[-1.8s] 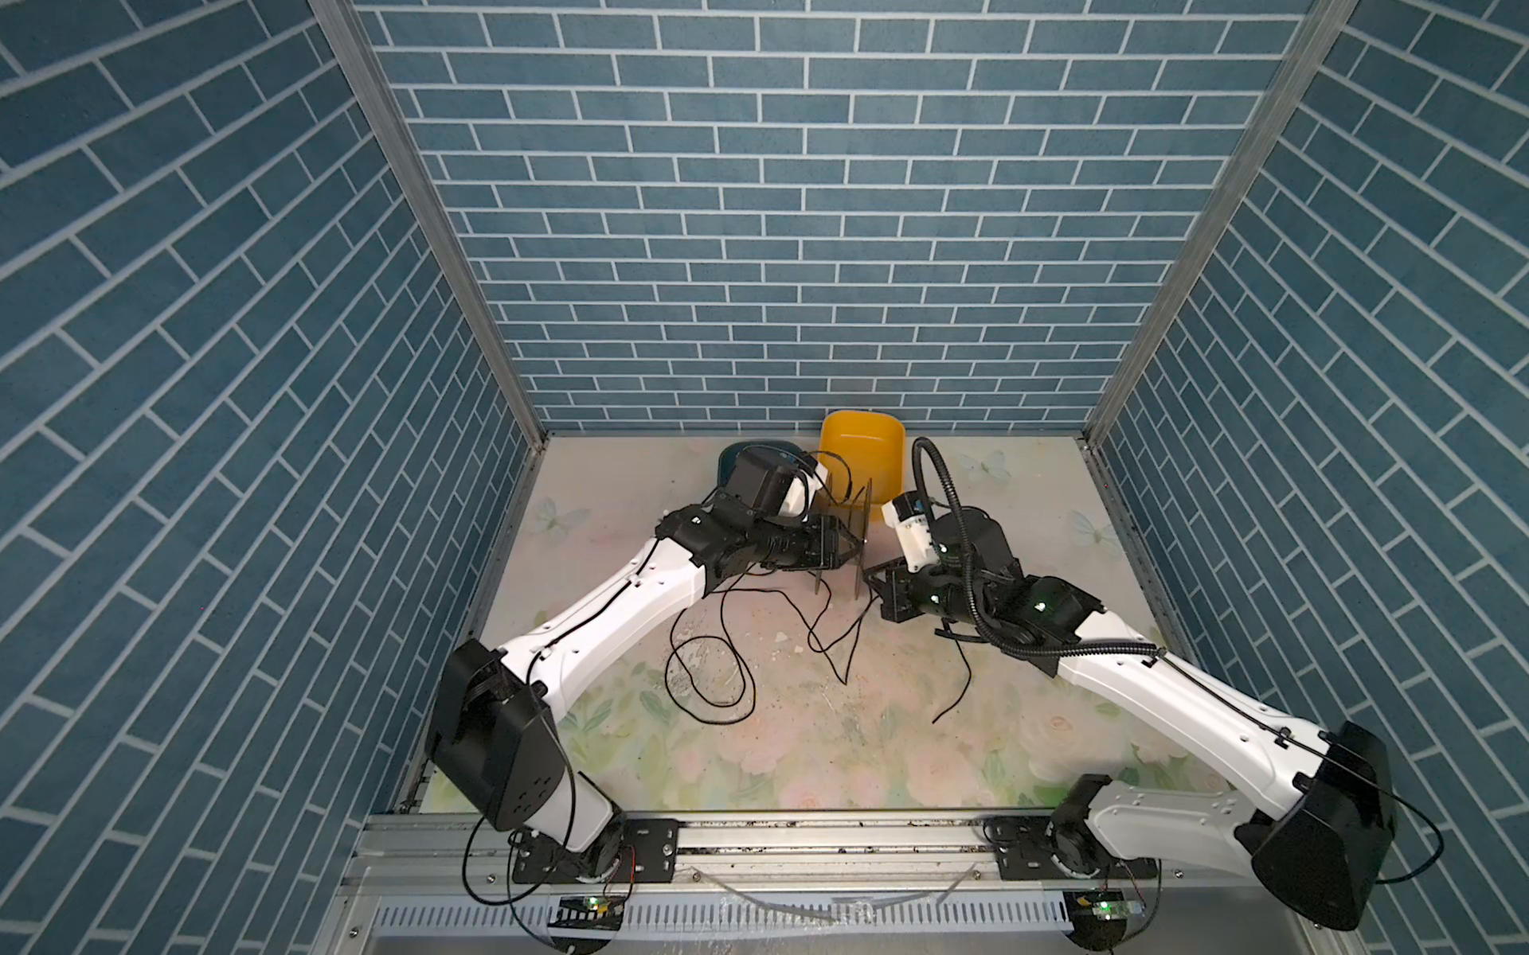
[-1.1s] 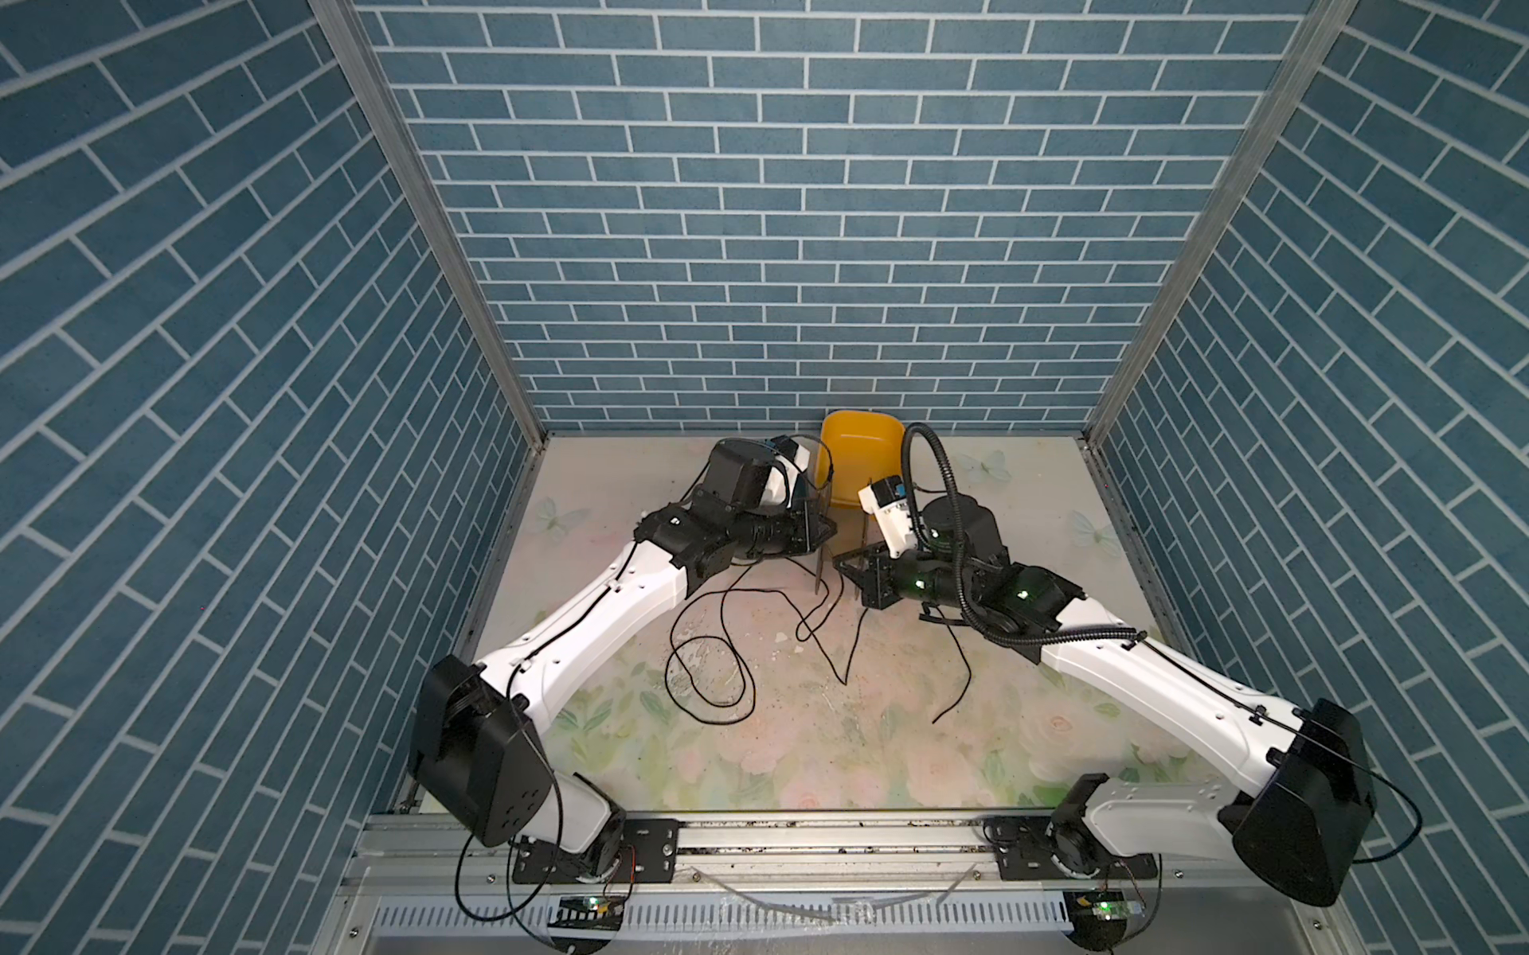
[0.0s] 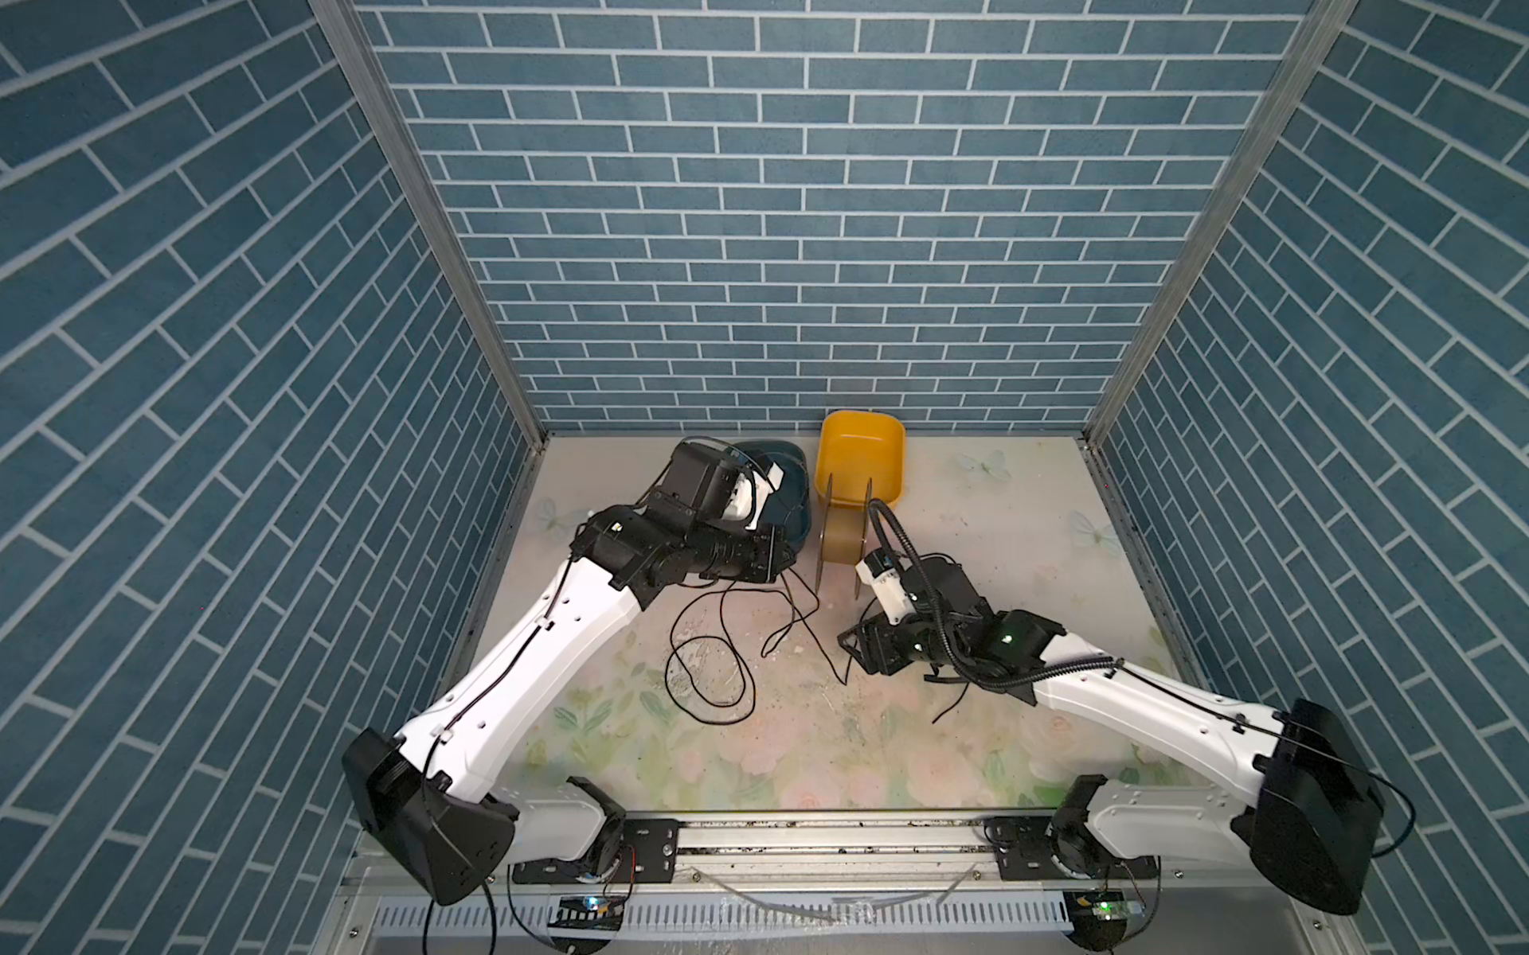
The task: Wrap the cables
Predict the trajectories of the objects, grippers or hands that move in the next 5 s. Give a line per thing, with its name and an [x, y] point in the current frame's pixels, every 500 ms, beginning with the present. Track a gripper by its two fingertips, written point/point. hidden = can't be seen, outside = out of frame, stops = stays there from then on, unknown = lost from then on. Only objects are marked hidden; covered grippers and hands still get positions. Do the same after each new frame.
black cable: [788, 647] [782, 642] [795, 635] [865, 623] [936, 609] [942, 601] [925, 602] [930, 607] [940, 600] stops
robot's left gripper: [795, 558]/[795, 558] [781, 569]/[782, 569] [720, 520]/[720, 520] [733, 518]/[733, 518] [761, 511]/[762, 511] [809, 504]/[809, 504] [841, 491]/[841, 491] [856, 481]/[856, 481] [856, 474]/[856, 474] [852, 474]/[852, 474] [838, 485]/[865, 480]
robot's right gripper: [840, 640]/[871, 624] [816, 650]/[821, 647] [899, 604]/[900, 604] [1035, 546]/[1036, 546] [1144, 489]/[1145, 489] [1059, 488]/[1065, 492] [973, 512]/[1016, 522] [893, 538]/[923, 529] [866, 571]/[892, 556] [852, 582]/[882, 564] [854, 550]/[855, 550]

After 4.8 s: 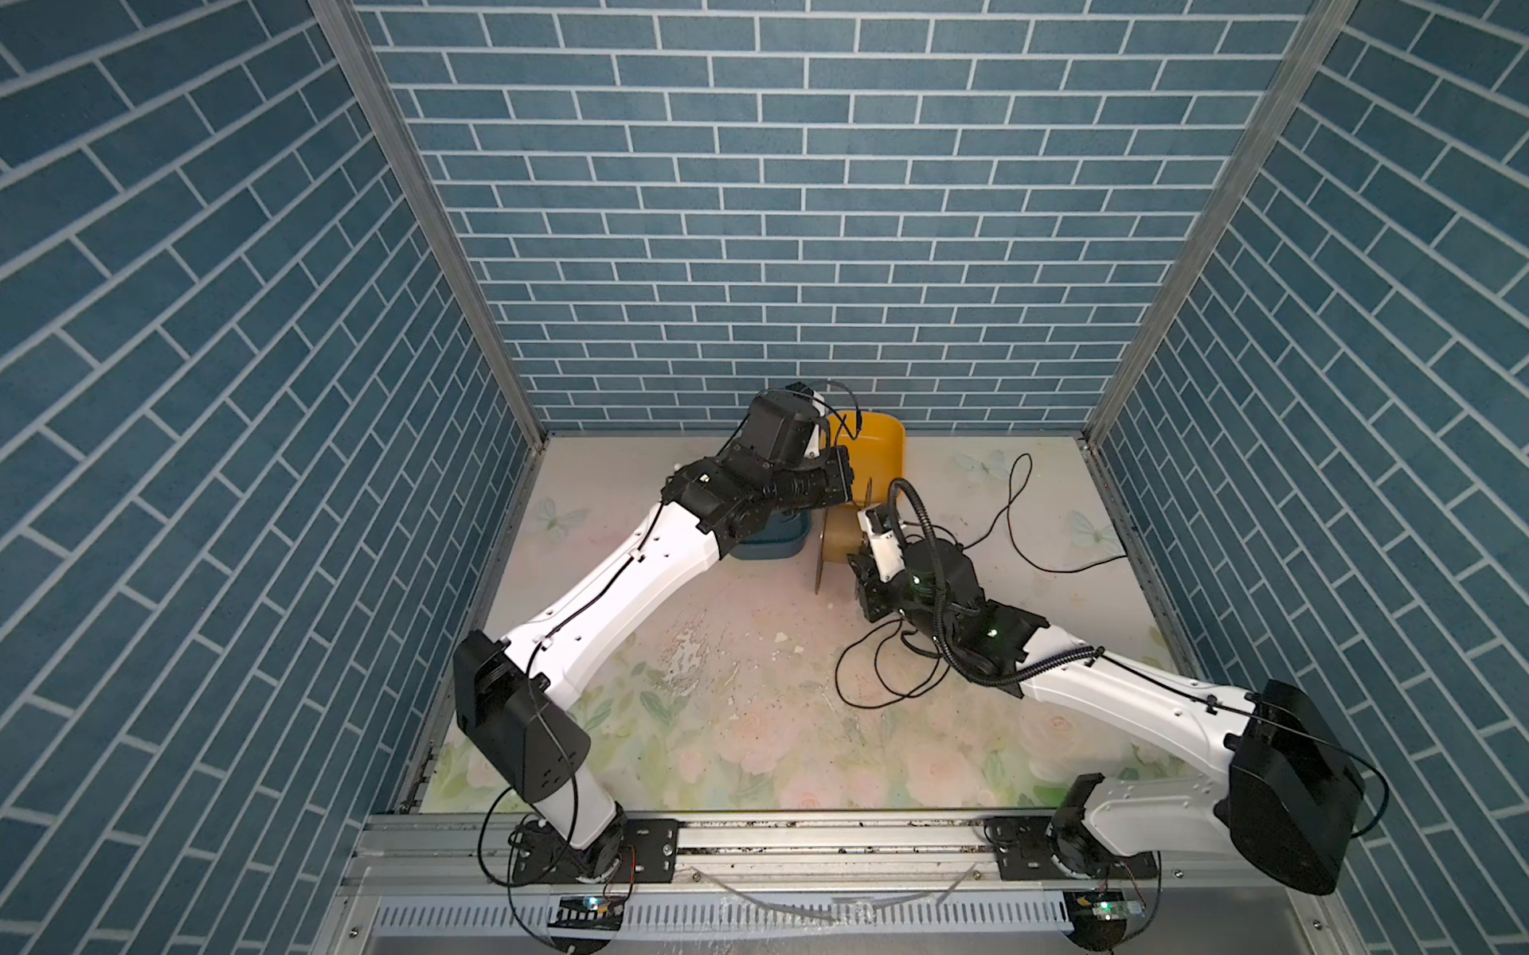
robot's left gripper: [852, 475]/[852, 475] [821, 491]/[866, 487] [816, 524]/[846, 527] [827, 523]/[845, 527] [822, 520]/[842, 526] [811, 497]/[851, 512] [817, 492]/[864, 500] [824, 486]/[861, 482] [855, 481]/[855, 481] [849, 475]/[850, 475] [844, 472]/[845, 471]
robot's right gripper: [848, 558]/[858, 552] [882, 543]/[883, 543] [936, 544]/[937, 544] [943, 551]/[944, 551] [946, 555]/[947, 555] [919, 570]/[919, 570] [884, 563]/[884, 562] [863, 551]/[864, 551] [860, 550]/[861, 550] [868, 551]/[895, 542] [853, 546]/[865, 542]

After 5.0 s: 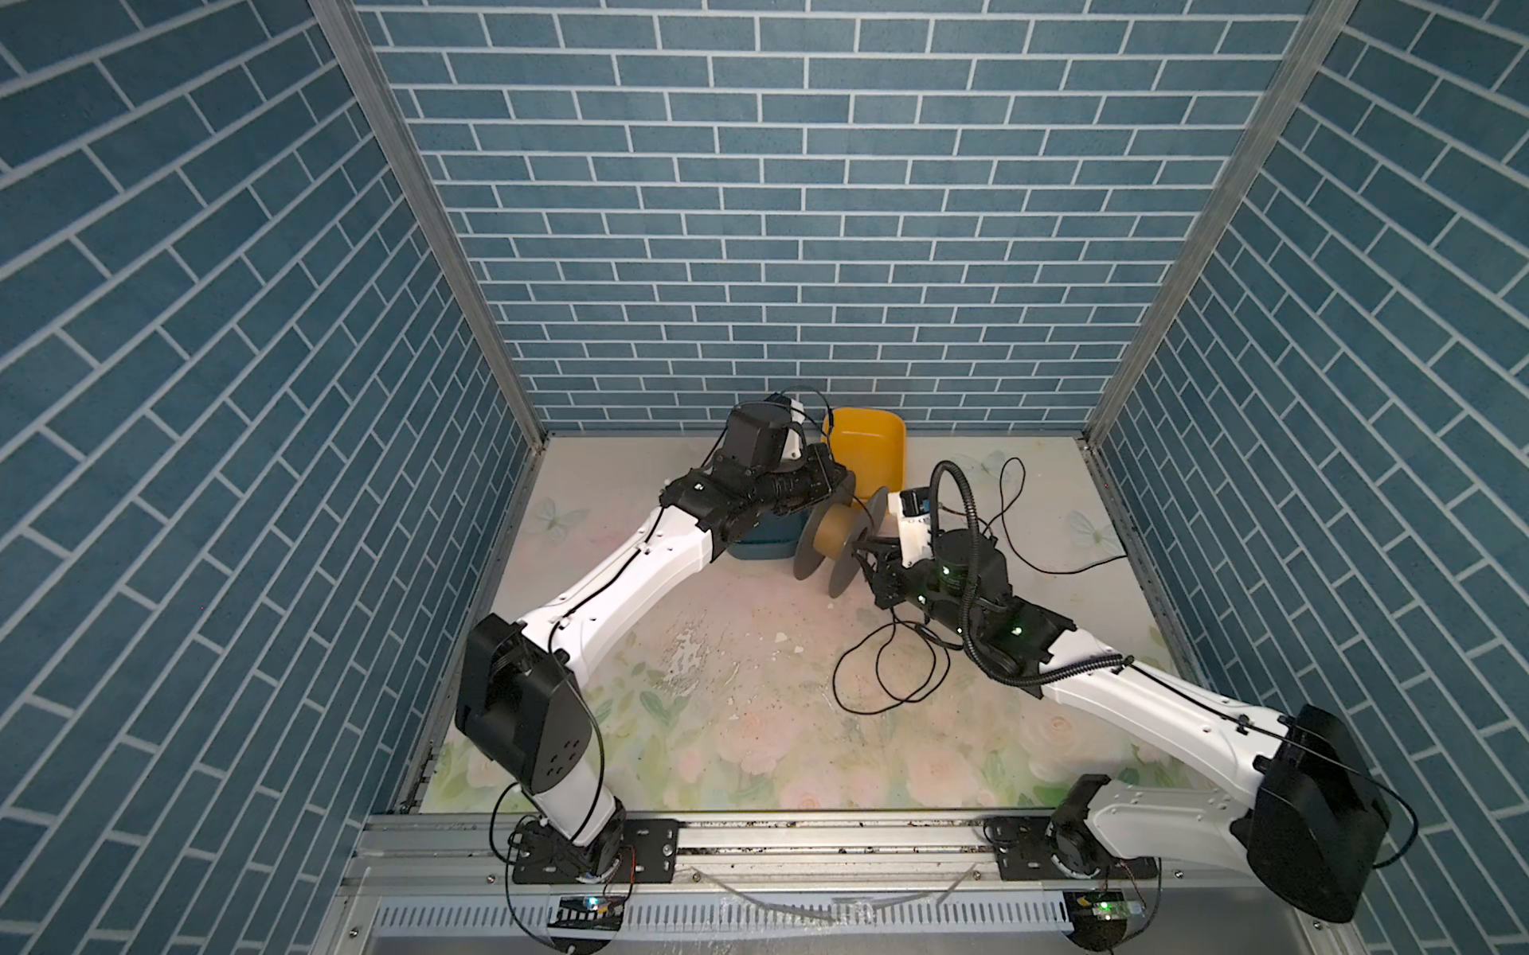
grey spool with brown core: [841, 535] [841, 535] [841, 535] [841, 535] [841, 535] [841, 538] [837, 543] [821, 563] [809, 574] [798, 580] [796, 579]
robot's left gripper: [844, 472]/[845, 471] [832, 476]/[847, 469] [836, 508]/[865, 502] [849, 515]/[876, 521] [851, 521]/[870, 527] [856, 533]/[862, 536] [846, 544]/[848, 545] [825, 571]/[826, 572] [800, 572]/[820, 590] stops
robot's right gripper: [853, 546]/[865, 542] [855, 546]/[856, 545] [936, 523]/[937, 523] [966, 542]/[967, 542] [967, 544]/[969, 544] [973, 546]/[974, 545] [970, 547]/[971, 546] [949, 558]/[950, 557] [919, 554]/[920, 554] [901, 549]/[902, 548] [899, 551]/[900, 550]

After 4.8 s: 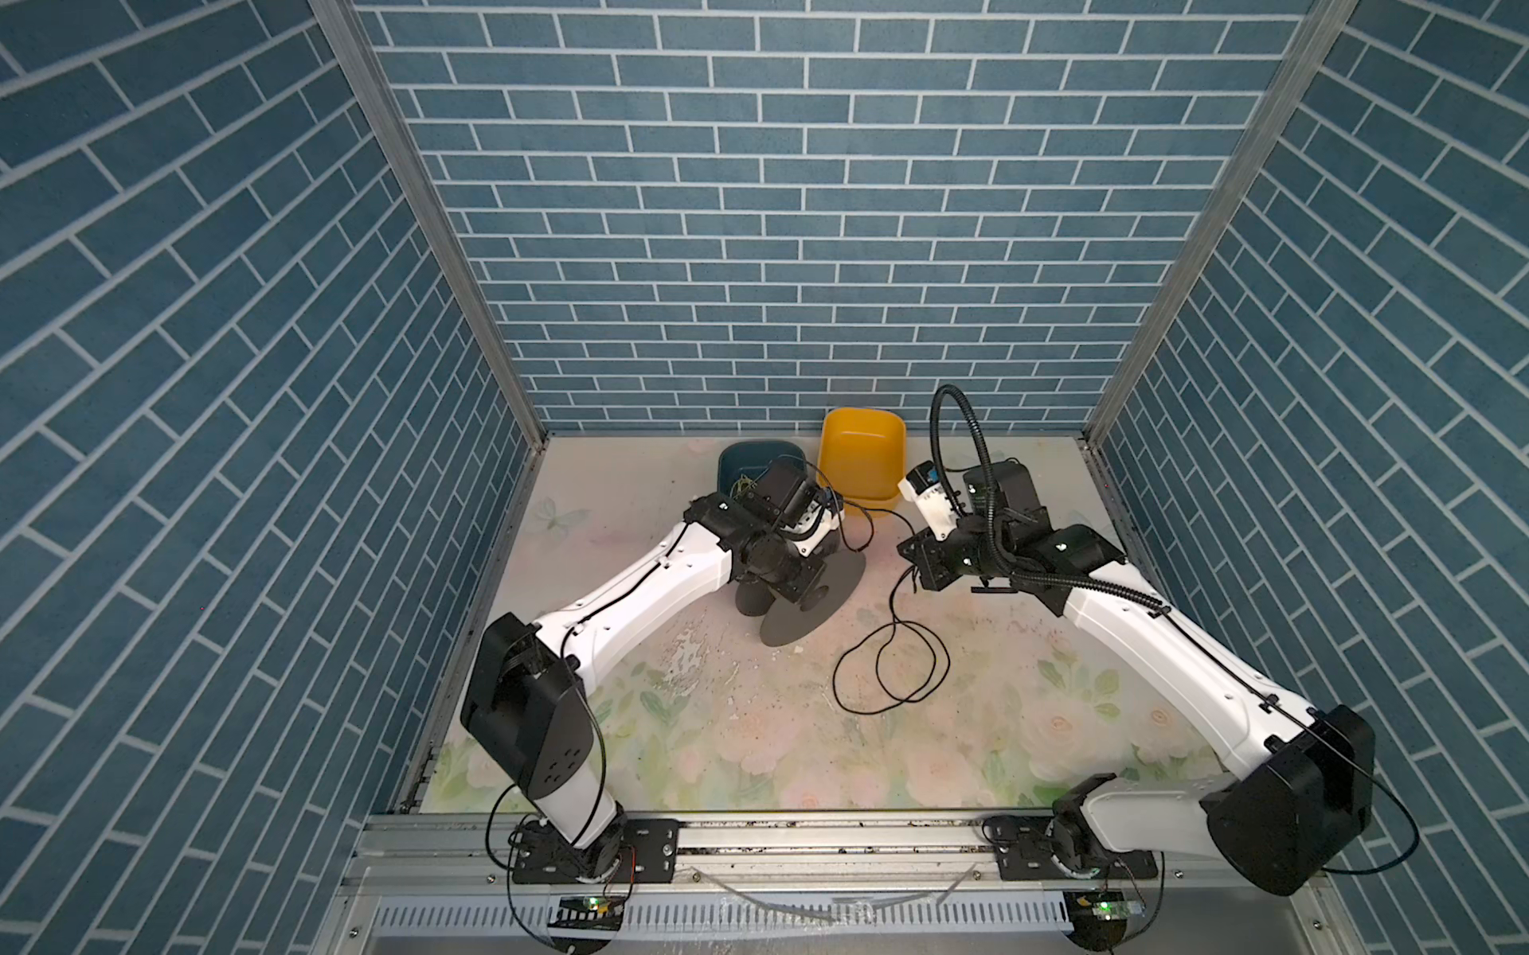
robot's left gripper: [803, 576]/[815, 584] [788, 565]/[819, 588] [760, 526]/[799, 552] [758, 522]/[798, 546] [772, 520]/[805, 541] [791, 528]/[815, 549] [794, 539]/[813, 555] [796, 549]/[805, 557] [796, 555]/[798, 557] [791, 549]/[793, 551] [781, 523]/[783, 524]
robot's right gripper: [901, 549]/[901, 548] [898, 551]/[899, 550] [890, 538]/[890, 537] [876, 559]/[877, 558] [868, 567]/[869, 566] [859, 552]/[860, 551] [857, 557]/[858, 556] [855, 556]/[856, 555] [856, 556]/[860, 550] [861, 551]/[886, 520] [886, 564]/[918, 536]

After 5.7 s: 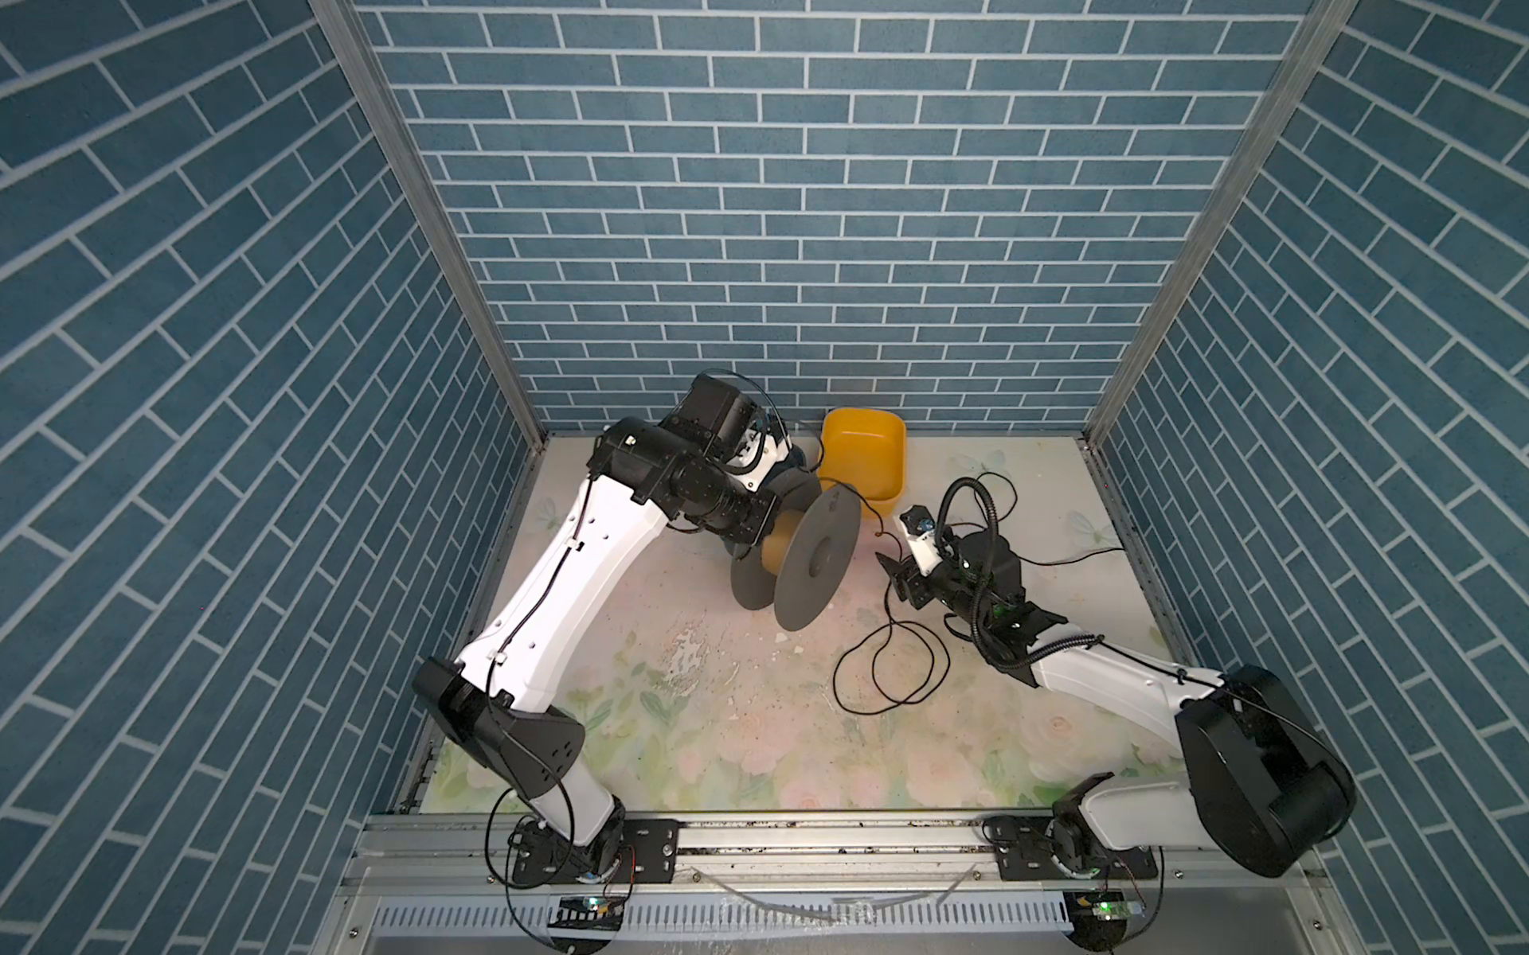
grey spool with brown core: [796, 549] [796, 550] [797, 551] [797, 542] [798, 515] [795, 488] [786, 474] [796, 472] [807, 476] [814, 481] [808, 491]
robot's left gripper: [769, 528]/[771, 529] [768, 530]/[770, 531] [767, 532]/[769, 533] [766, 530]/[768, 531] [765, 504]/[768, 504] [762, 483]/[764, 483] [762, 476]/[765, 476] [776, 468]/[779, 468] [796, 458]/[798, 458] stops
robot's right gripper: [877, 555]/[909, 530] [870, 546]/[889, 530] [868, 532]/[881, 520] [875, 523]/[876, 522] [883, 521]/[884, 521] [864, 558]/[865, 557] [841, 570]/[842, 569] [834, 549]/[835, 549] [846, 523]/[847, 522] stops

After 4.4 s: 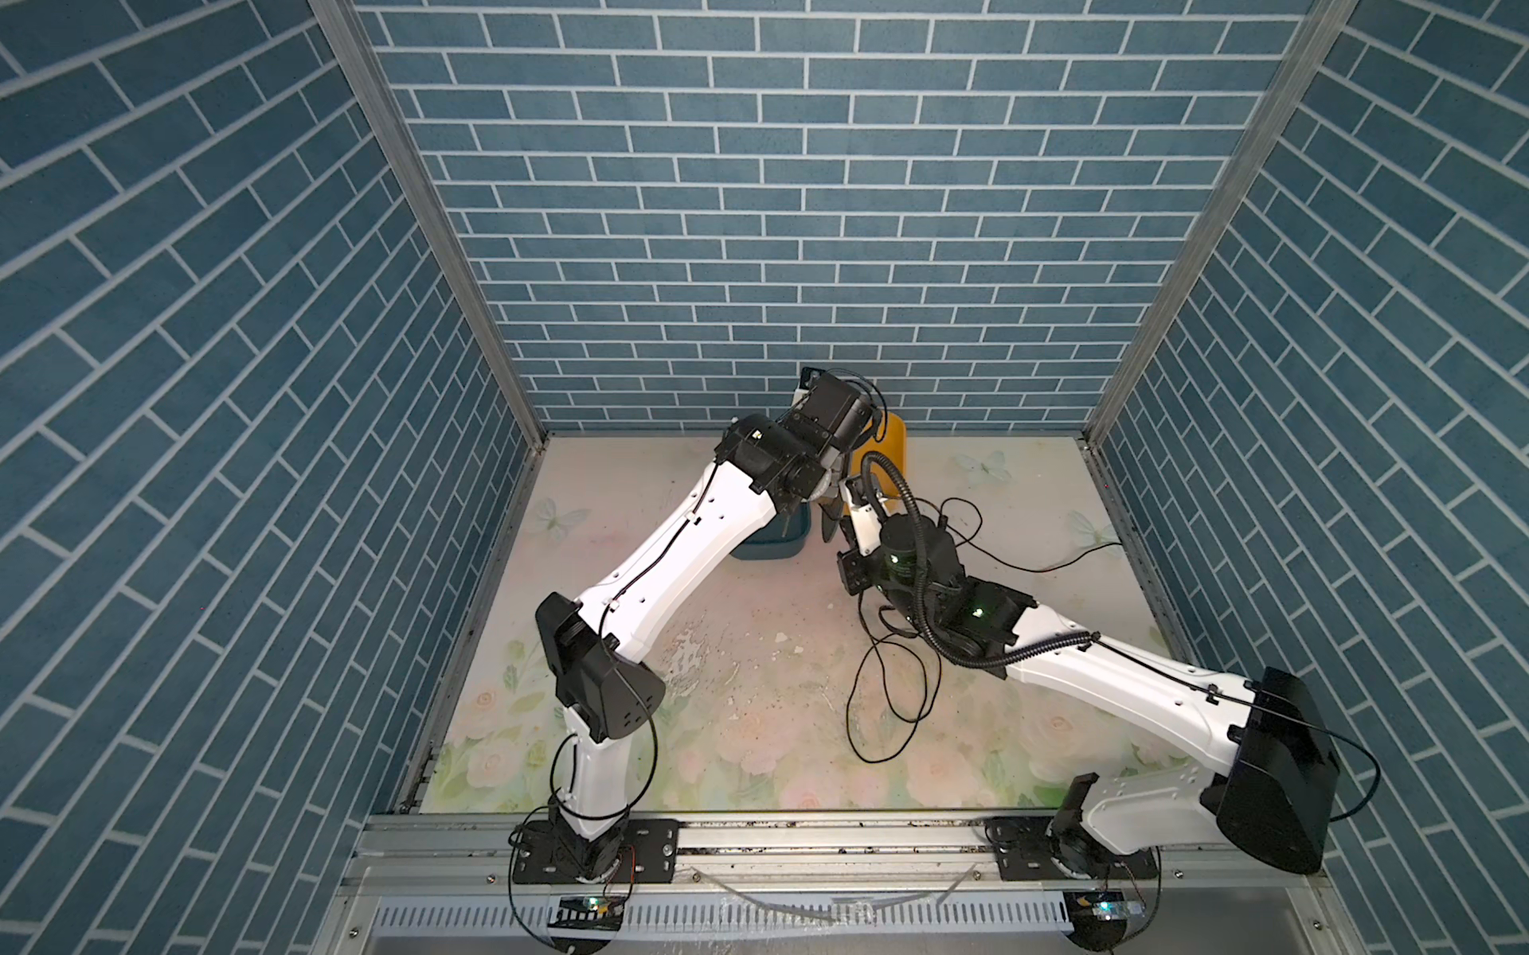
black cable: [920, 616] [917, 614] [917, 604] [912, 589] [905, 575] [898, 576] [900, 590] [905, 603] [905, 604] [906, 586] [908, 542]
grey spool with brown core: [815, 480] [810, 485] [798, 516] [790, 539] [783, 562] [777, 568] [774, 550] [784, 549] [789, 543] [768, 526] [712, 485]
robot's left gripper: [797, 462]/[800, 463] [792, 466]/[794, 467] [788, 497]/[791, 498] [781, 514]/[784, 515] [777, 528]/[779, 529] [760, 532]/[763, 534] [757, 528]/[760, 529] [761, 521]/[764, 522] [770, 516]/[773, 517] [767, 514]/[769, 515] [672, 475]/[675, 474]
robot's right gripper: [844, 518]/[845, 518] [838, 515]/[840, 515] [840, 504]/[846, 501] [842, 495]/[848, 492] [844, 497]/[860, 490] [838, 509]/[859, 501] [864, 500]/[894, 499] [858, 527]/[879, 539] [845, 547]/[859, 561] [838, 546]/[838, 547] [922, 518]/[922, 518]

